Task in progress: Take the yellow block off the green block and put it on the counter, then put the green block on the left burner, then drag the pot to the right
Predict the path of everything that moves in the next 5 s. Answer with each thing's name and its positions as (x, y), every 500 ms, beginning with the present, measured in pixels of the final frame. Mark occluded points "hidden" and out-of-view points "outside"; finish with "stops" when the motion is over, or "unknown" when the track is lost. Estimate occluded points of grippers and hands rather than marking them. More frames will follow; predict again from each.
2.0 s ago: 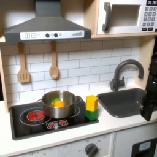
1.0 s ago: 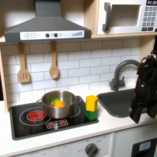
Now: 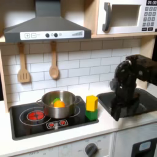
gripper: (124, 115) (114, 108) (110, 101) (106, 99) (101, 97) (97, 96) (94, 99) (94, 100) (95, 105) (94, 105) (93, 105)

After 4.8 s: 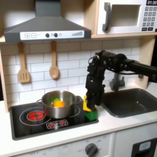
yellow block: (89, 104) (90, 103) (92, 102) (98, 94) (97, 96) (97, 98) (95, 100) stops
gripper: (93, 105) (93, 105) (97, 103) (101, 95) (100, 95) (99, 99) (97, 102) (97, 102) (101, 94) (102, 88) (106, 96)

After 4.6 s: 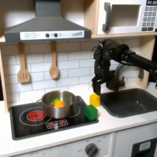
green block: (91, 113) (91, 113) (91, 113) (91, 113) (91, 113) (91, 113) (91, 113) (91, 113) (92, 113) (94, 107) (88, 107)
gripper: (103, 89) (106, 97) (103, 102) (98, 104) (95, 107) (94, 111) (93, 113) (92, 113) (93, 113) (94, 107) (87, 109)

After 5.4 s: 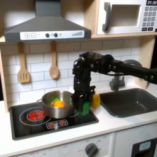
green block: (83, 107) (73, 109) (65, 112) (57, 115) (49, 118) (44, 121) (41, 124) (40, 126) (40, 127) stops
gripper: (83, 108) (72, 108) (64, 109) (57, 111) (49, 117) (44, 121) (42, 122) (39, 124) (39, 123) (42, 126) (42, 128)

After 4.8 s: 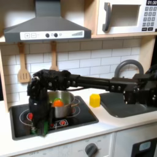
green block: (40, 128) (38, 127) (36, 127) (35, 128) (39, 124) (41, 122) (42, 121) (43, 120) stops
gripper: (42, 128) (41, 128) (38, 127) (36, 128) (39, 125) (42, 124) (44, 125) (46, 120) (47, 112) (50, 104) (62, 92)

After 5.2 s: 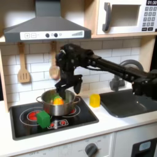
steel pot: (58, 102) (58, 102) (58, 102) (58, 102) (61, 102) (67, 101) (72, 101) (73, 102) stops
orange toy fruit with green top: (58, 102) (58, 102) (58, 102) (59, 102) (62, 102) (70, 102) (75, 102) (76, 102) (78, 102) (72, 102) (75, 102)
gripper: (68, 93) (69, 96) (60, 95) (58, 98) (64, 107) (72, 106) (76, 105) (77, 105) (79, 101) (80, 93) (88, 91)

